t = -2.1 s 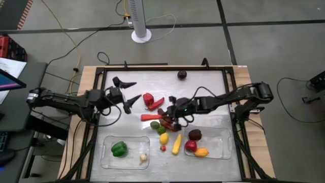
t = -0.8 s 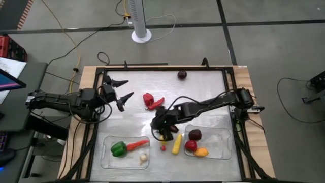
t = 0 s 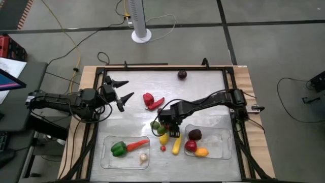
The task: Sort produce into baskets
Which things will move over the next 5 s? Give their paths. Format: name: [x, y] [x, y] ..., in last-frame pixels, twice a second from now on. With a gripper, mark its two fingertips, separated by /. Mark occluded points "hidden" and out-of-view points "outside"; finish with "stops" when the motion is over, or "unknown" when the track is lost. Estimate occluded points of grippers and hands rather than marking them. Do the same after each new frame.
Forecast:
long red-green pepper: [168, 125] hidden hidden hidden [142, 131] [139, 147] [134, 154] stops
purple sweet potato: [164, 115] hidden hidden hidden hidden [164, 115] hidden [164, 115] [165, 117] [163, 112] [155, 119]
robot's right gripper: [172, 130]/[173, 123] [173, 131]/[173, 125] [172, 130]/[172, 127] [167, 126]/[166, 123] [148, 135]/[147, 132] [145, 147]/[142, 142] [158, 136]/[154, 127] [165, 118]/[166, 110] [168, 118]/[170, 111] [169, 114]/[170, 111] [160, 122]/[160, 118]

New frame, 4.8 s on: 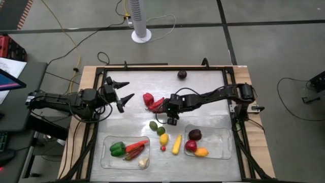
long red-green pepper: [134, 154] [134, 154] [134, 154] [133, 161] stops
purple sweet potato: [162, 109] [144, 135] [135, 148] [134, 153] [133, 152] [133, 152] [133, 152] [133, 152] [133, 153] stops
red chili pepper: [156, 104] [156, 104] [156, 104] [156, 104] [156, 105] [156, 105] [151, 112] [142, 136] [138, 147] stops
robot's right gripper: [167, 114]/[167, 111] [149, 136]/[148, 131] [142, 145]/[139, 138] [156, 112]/[155, 103] [159, 104]/[159, 97] [159, 107]/[158, 101] [157, 108]/[157, 105] [144, 141]/[143, 137] [143, 149]/[139, 140] [155, 130]/[153, 121] [151, 132]/[150, 124]

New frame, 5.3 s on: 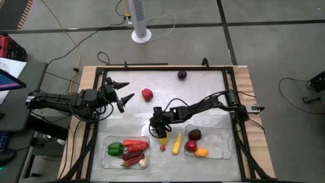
dull green lime: hidden hidden hidden [166, 119] [165, 119] [166, 119] hidden hidden [192, 133] hidden [189, 137]
robot's right gripper: [151, 129]/[150, 121] [154, 123]/[153, 117] [155, 117]/[155, 117] [166, 118]/[166, 114] [167, 120]/[166, 111] [167, 120]/[166, 113] [167, 116]/[167, 112] [179, 123]/[178, 118] [193, 132]/[193, 124] [180, 128]/[180, 119] [164, 135]/[162, 126]

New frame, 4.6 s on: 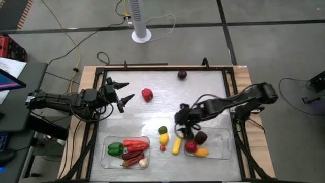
green lime: [162, 130] hidden hidden hidden hidden hidden hidden [196, 134] stops
robot's right gripper: [177, 130]/[176, 121] [164, 136]/[161, 127] [163, 131]/[160, 123] [166, 129]/[164, 123] [183, 132]/[182, 124] [195, 139]/[195, 130] [169, 140]/[166, 131] [167, 145]/[161, 134] [166, 144]/[159, 135] [166, 144]/[160, 137] [166, 138]/[161, 131]

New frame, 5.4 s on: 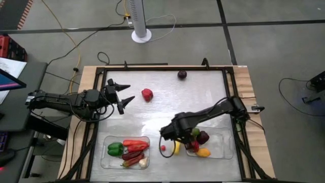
yellow corn cob: [177, 144] [177, 144] [177, 144] [177, 144] [176, 144] hidden [176, 139] [175, 138] hidden hidden hidden
robot's right gripper: [188, 137]/[185, 128] [199, 139]/[197, 127] [181, 142]/[177, 129] [178, 155]/[171, 144] [176, 153]/[168, 143] [178, 148]/[171, 140] [175, 141]/[170, 135] [173, 138]/[170, 135] [171, 130]/[169, 126] [169, 130]/[167, 126] [143, 146]/[140, 142]

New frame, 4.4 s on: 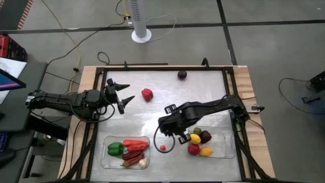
yellow corn cob: hidden hidden [143, 144] [141, 148] [138, 151] [137, 154] stops
small strawberry: [163, 148] [163, 148] [163, 148] hidden hidden hidden hidden hidden hidden hidden [215, 133]
robot's right gripper: [174, 129]/[172, 125] [147, 144]/[144, 140] [140, 148]/[135, 140] [163, 151]/[157, 142] [164, 153]/[158, 145] [164, 151]/[158, 143] [163, 149]/[160, 144] [161, 140]/[159, 137] [178, 136]/[176, 132] [200, 138]/[199, 132] [188, 124]/[188, 115]

